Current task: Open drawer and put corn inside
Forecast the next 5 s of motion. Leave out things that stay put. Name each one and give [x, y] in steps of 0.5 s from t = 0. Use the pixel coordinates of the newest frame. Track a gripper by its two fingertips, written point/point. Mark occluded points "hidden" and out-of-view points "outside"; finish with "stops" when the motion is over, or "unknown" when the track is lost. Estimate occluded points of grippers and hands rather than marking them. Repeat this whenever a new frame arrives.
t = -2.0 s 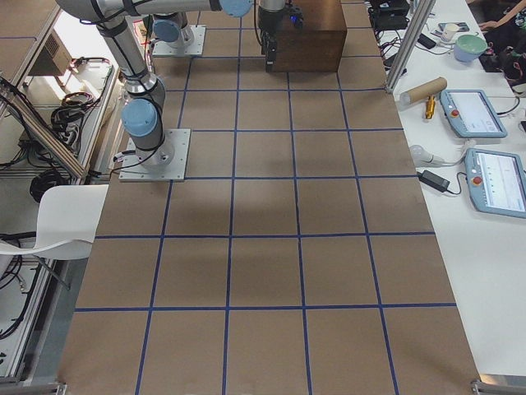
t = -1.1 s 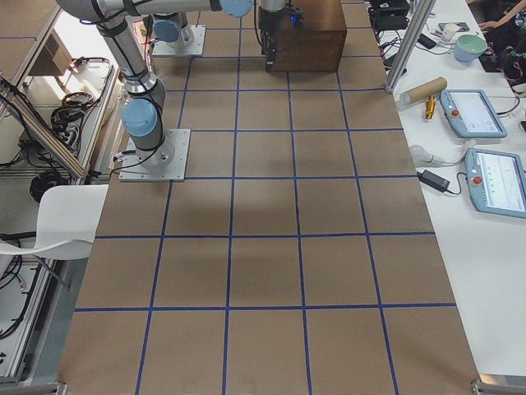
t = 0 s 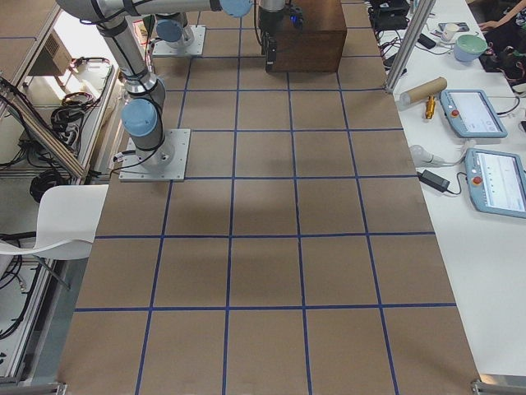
robot's left gripper: outside outside outside outside [295, 0]/[296, 4] [296, 5]/[298, 6] [297, 8]/[298, 9] [296, 12]/[297, 13] [295, 14]/[297, 16] [295, 14]/[297, 15] [294, 10]/[296, 11]

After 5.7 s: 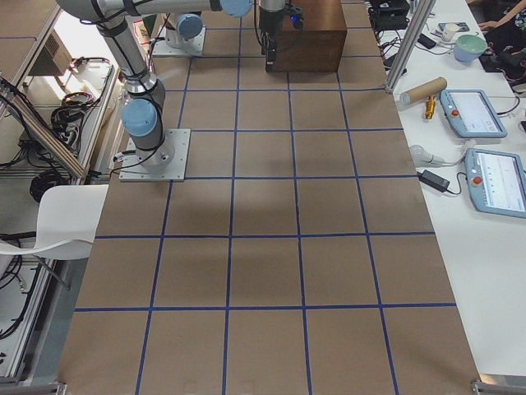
robot's left gripper: [292, 6]/[295, 7] [290, 3]/[293, 4] [288, 1]/[292, 2] outside/[291, 1] outside outside outside outside/[283, 6] [280, 4]/[281, 11] stops

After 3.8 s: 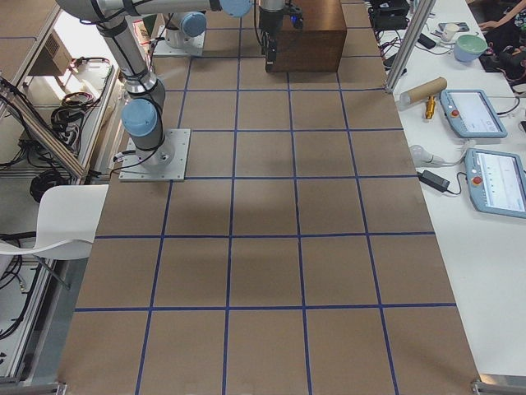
robot's left gripper: [280, 2]/[281, 9] [280, 4]/[281, 11] [280, 5]/[281, 11] [281, 8]/[281, 10] [281, 9]/[281, 10] [282, 7]/[282, 8] outside outside outside outside outside

